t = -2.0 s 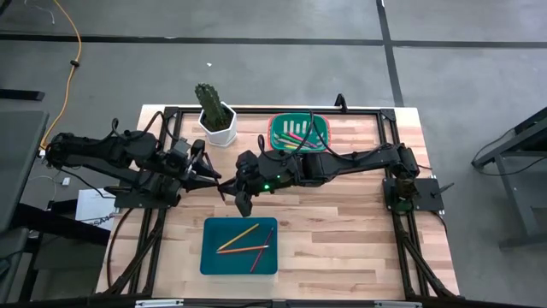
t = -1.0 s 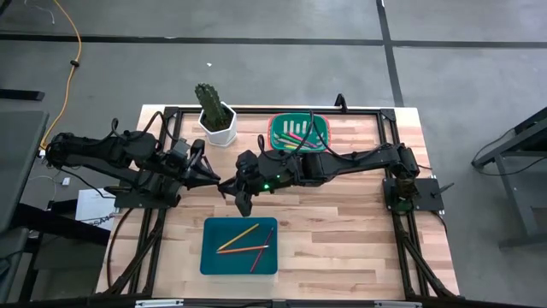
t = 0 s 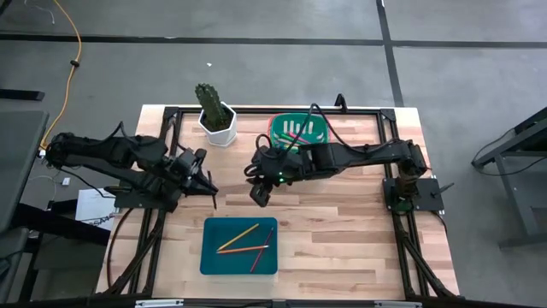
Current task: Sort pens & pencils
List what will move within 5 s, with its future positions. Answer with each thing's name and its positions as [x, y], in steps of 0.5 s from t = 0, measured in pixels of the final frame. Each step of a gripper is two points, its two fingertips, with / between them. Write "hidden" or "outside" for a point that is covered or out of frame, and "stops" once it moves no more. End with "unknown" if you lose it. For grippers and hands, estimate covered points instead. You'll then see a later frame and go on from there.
dark pencil: [212, 190] [225, 216] [232, 228] [236, 234] [244, 235] [248, 235] stops
robot's left gripper: [217, 192]/[216, 192] [227, 217]/[227, 217] [238, 231]/[237, 232] [237, 237]/[236, 238] [236, 240]/[235, 242] [240, 240]/[238, 244] [248, 212]/[246, 215] [211, 161]/[209, 166] [173, 149]/[171, 154] [185, 164]/[183, 168] [197, 168]/[196, 172]
robot's right gripper: [245, 182]/[249, 175] [274, 173]/[279, 166] [290, 168]/[295, 161] [292, 170]/[296, 163] [292, 170]/[297, 163] [293, 170]/[298, 163] [310, 164]/[314, 156] [331, 158]/[336, 150] [345, 176]/[347, 169] [358, 169]/[356, 164] [366, 160]/[364, 157]

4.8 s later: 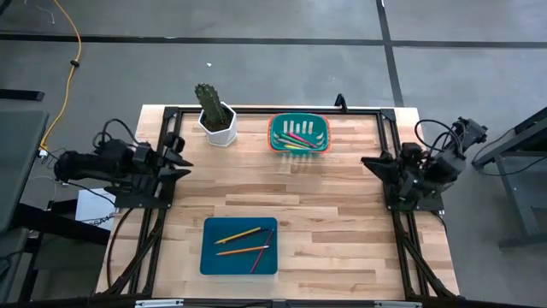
robot's left gripper: [192, 166]/[191, 170] [200, 170]/[198, 174] [196, 169]/[195, 174] [199, 169]/[199, 173] [205, 177]/[204, 181] [210, 179]/[209, 183] [211, 181]/[211, 184] stops
robot's right gripper: [363, 165]/[361, 161] [370, 156]/[367, 153] [372, 152]/[370, 149] [370, 152]/[368, 149] [370, 160]/[368, 156] [377, 173]/[373, 166] [393, 197]/[386, 189] [380, 210]/[374, 202] [358, 199]/[355, 192] [347, 161]/[348, 155] [345, 160]/[346, 154]

